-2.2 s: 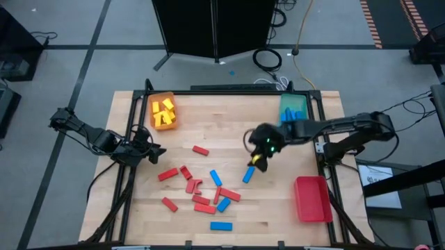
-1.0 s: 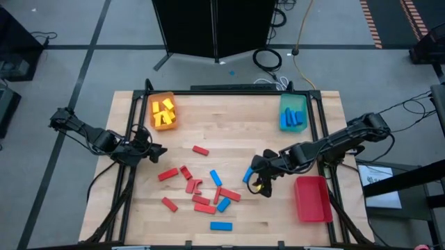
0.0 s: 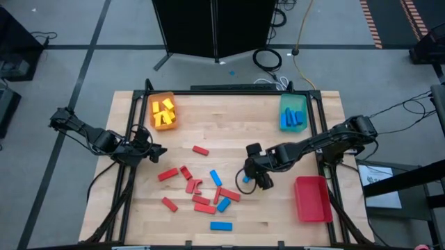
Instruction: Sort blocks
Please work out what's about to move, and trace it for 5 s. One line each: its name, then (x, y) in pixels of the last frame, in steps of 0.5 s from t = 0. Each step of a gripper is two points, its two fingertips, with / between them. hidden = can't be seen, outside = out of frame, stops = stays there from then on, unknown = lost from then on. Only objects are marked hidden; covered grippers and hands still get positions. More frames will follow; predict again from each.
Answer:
blue rectangular block: (248, 174) (248, 174) hidden hidden hidden hidden hidden hidden (291, 109) stops
robot's right gripper: (251, 176)/(248, 164) (250, 178)/(245, 167) (251, 179)/(245, 169) (251, 177)/(249, 174) (247, 177)/(246, 174) (253, 165)/(252, 162) (275, 135)/(276, 133) (287, 125)/(289, 124) (290, 113)/(293, 112) (289, 112)/(295, 112) (286, 109)/(293, 109)

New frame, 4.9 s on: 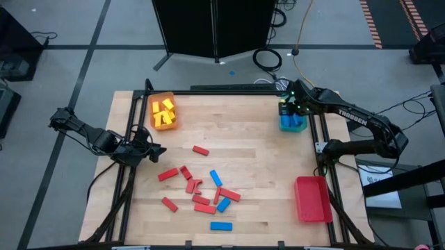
robot's right gripper: (288, 110)/(294, 110) (283, 107)/(290, 107) (279, 109)/(289, 109) (256, 116)/(263, 114) (223, 151)/(226, 144) (209, 179)/(211, 168) (215, 174)/(220, 164) (212, 180)/(219, 171) (218, 183)/(224, 177) (226, 180)/(228, 178) (254, 149)/(256, 147)

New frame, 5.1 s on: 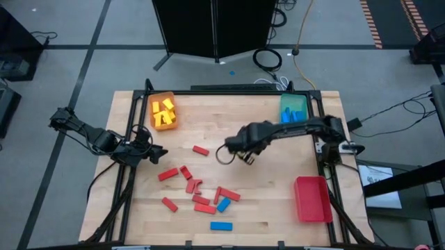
robot's right gripper: (260, 144)/(261, 142) (290, 127)/(292, 126) (291, 120)/(293, 119) (287, 117)/(295, 115) (260, 148)/(266, 145) (227, 188)/(226, 178) (226, 207)/(220, 192) (229, 211)/(223, 197) (225, 211)/(219, 198) (222, 213)/(216, 200) (220, 208)/(217, 202)

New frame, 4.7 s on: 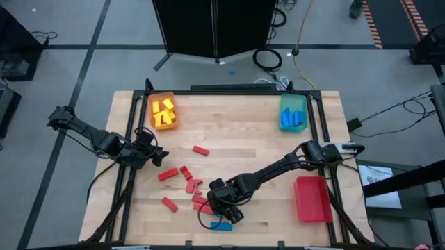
blue rectangular block: (220, 210) hidden hidden hidden (261, 81) (276, 85) (286, 102) (287, 108) hidden hidden (289, 112)
robot's right gripper: (222, 213)/(216, 202) (221, 206)/(219, 201) (218, 198)/(217, 193) (225, 154)/(224, 149) (250, 104)/(251, 100) (285, 89)/(288, 86) (286, 108)/(290, 107) (288, 114)/(293, 113) (273, 110)/(282, 109) (241, 152)/(244, 143) (222, 199)/(222, 186)

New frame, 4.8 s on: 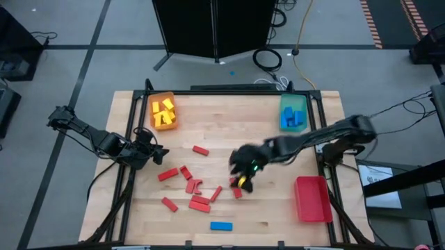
long blue block: (221, 226) (221, 226) (221, 226) (221, 226) hidden hidden hidden hidden hidden (294, 115) (294, 114)
robot's right gripper: (229, 187)/(231, 175) (217, 210)/(215, 196) (219, 223)/(217, 208) (216, 231)/(215, 217) (218, 234)/(218, 220) (221, 226)/(222, 220) (223, 211)/(224, 207) (239, 170)/(239, 166) (264, 119)/(266, 116) (291, 108)/(294, 106) (289, 109)/(293, 109)

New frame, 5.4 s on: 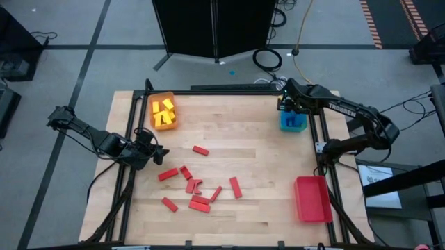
short red block: (186, 172) (186, 172) (186, 172) hidden hidden hidden hidden hidden hidden (225, 143) (222, 142)
robot's left gripper: (163, 147)/(170, 151) (173, 152)/(177, 157) (188, 157)/(191, 166) (190, 160)/(188, 171) (190, 171)/(185, 181) (189, 176)/(186, 183) (188, 178)/(188, 179) (199, 167)/(199, 167) (222, 155)/(222, 155) (230, 141)/(230, 141) (225, 133)/(224, 133)
robot's right gripper: (289, 108)/(298, 109) (269, 114)/(276, 112) (263, 139)/(267, 134) (280, 160)/(284, 153) (282, 165)/(285, 157) (283, 168)/(286, 161) (282, 169)/(285, 161) (279, 166)/(282, 158) (276, 156)/(281, 147) (263, 148)/(268, 137) (243, 149)/(248, 133)

